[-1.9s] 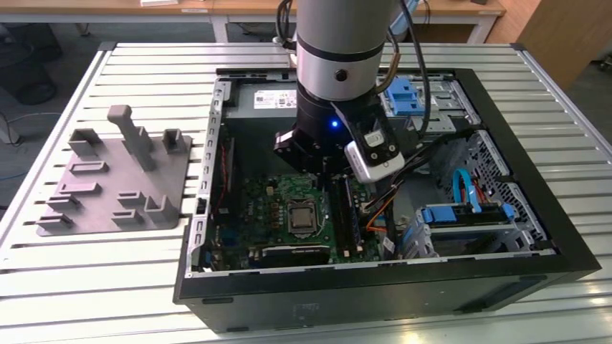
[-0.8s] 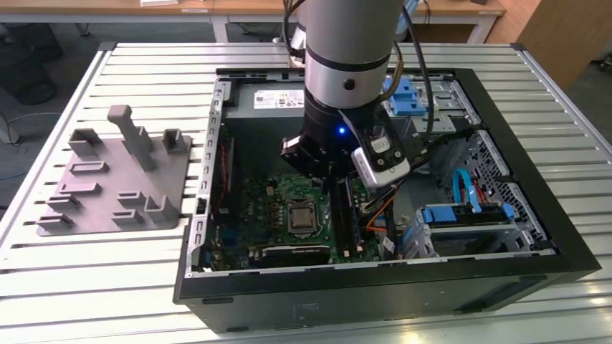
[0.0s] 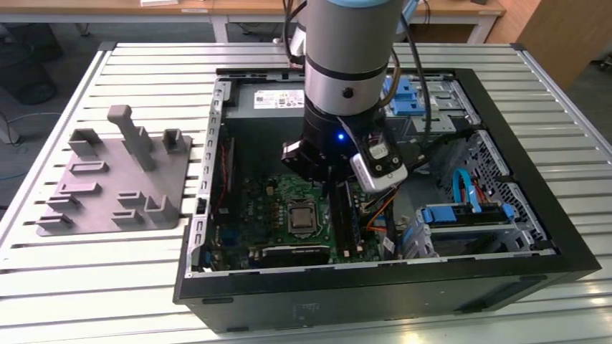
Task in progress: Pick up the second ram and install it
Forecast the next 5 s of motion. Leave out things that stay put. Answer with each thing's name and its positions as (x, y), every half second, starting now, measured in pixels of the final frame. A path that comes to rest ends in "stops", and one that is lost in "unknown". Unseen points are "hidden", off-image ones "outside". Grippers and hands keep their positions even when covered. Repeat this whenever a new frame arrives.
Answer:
blue RAM stick: (330, 190) (330, 192) (329, 194) (329, 196) (328, 198) (329, 199) (330, 200) (331, 202) stops

